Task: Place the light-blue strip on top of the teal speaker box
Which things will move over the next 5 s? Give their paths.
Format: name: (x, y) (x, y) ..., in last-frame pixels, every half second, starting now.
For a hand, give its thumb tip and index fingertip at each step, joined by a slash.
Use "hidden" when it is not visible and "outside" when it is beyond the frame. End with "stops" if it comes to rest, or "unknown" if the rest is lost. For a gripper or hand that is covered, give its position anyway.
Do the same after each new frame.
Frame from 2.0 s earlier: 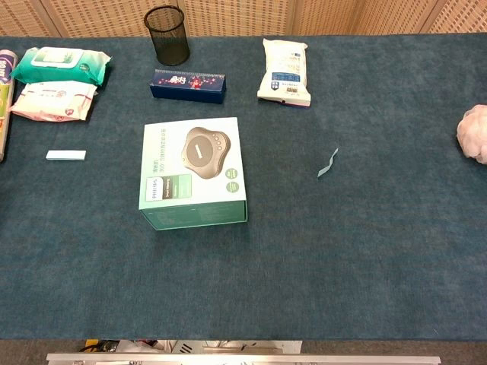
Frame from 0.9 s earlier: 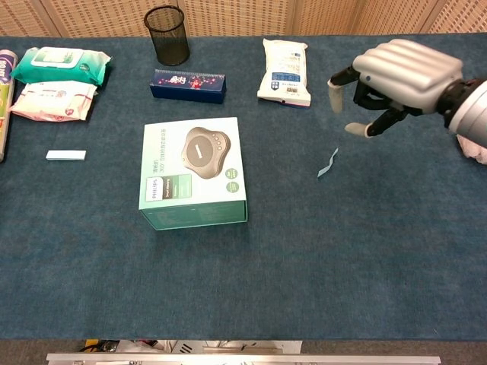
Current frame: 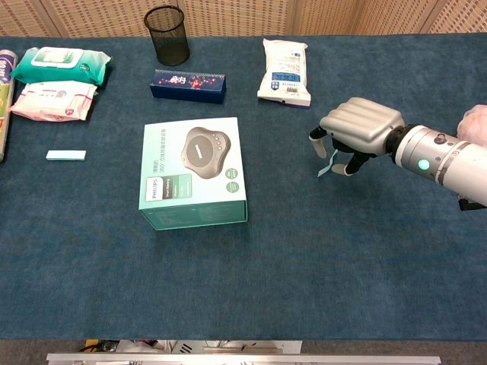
light-blue paper strip: (330, 164) (330, 164) (331, 163) (330, 163) (310, 153) (259, 137) (213, 135) (201, 140) (205, 147) (204, 155) (204, 155)
right robot hand: (333, 168)/(323, 157) (336, 174)/(327, 164) (330, 175)/(327, 167) (328, 171)/(327, 166) (306, 161)/(307, 157) (253, 146)/(254, 142) (207, 144)/(207, 139) (196, 149)/(193, 144) (200, 158)/(189, 144) (213, 158)/(190, 118) (282, 83)/(266, 53)

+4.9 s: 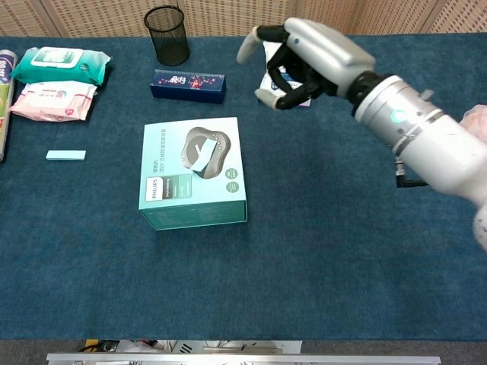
left robot hand: outside outside (54, 122)/(94, 119) (106, 124)/(145, 118) (139, 136)/(180, 133) (165, 145)/(203, 143) (171, 148)/(207, 145) (172, 148)/(207, 144) (173, 146)/(208, 142) (176, 147)/(210, 144) (178, 147)/(211, 143)
right robot hand: (257, 93)/(240, 61) (368, 47)/(356, 24) (413, 30)/(402, 9) (419, 39)/(406, 22) (425, 40)/(413, 23) (433, 41)/(422, 24) (441, 41)/(429, 25) (445, 42)/(433, 26) (447, 44)/(436, 28) (450, 46)/(439, 30) (451, 48)/(440, 31)

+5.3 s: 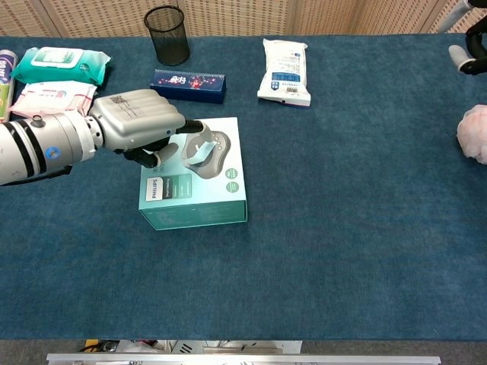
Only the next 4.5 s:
left robot hand: (176, 145)/(210, 141) (173, 152)/(208, 148) (175, 153)/(210, 149) (177, 153)/(211, 149) (179, 151)/(213, 147) (181, 152)/(215, 148) (183, 153)/(218, 148) (183, 148)/(217, 143) (131, 103)/(170, 84) outside
right robot hand: (451, 48)/(440, 31) (452, 47)/(441, 30) (459, 46)/(447, 28) (462, 45)/(450, 28) (464, 44)/(452, 27) (465, 45)/(454, 27) (469, 44)/(457, 27) (472, 43)/(460, 25) outside outside

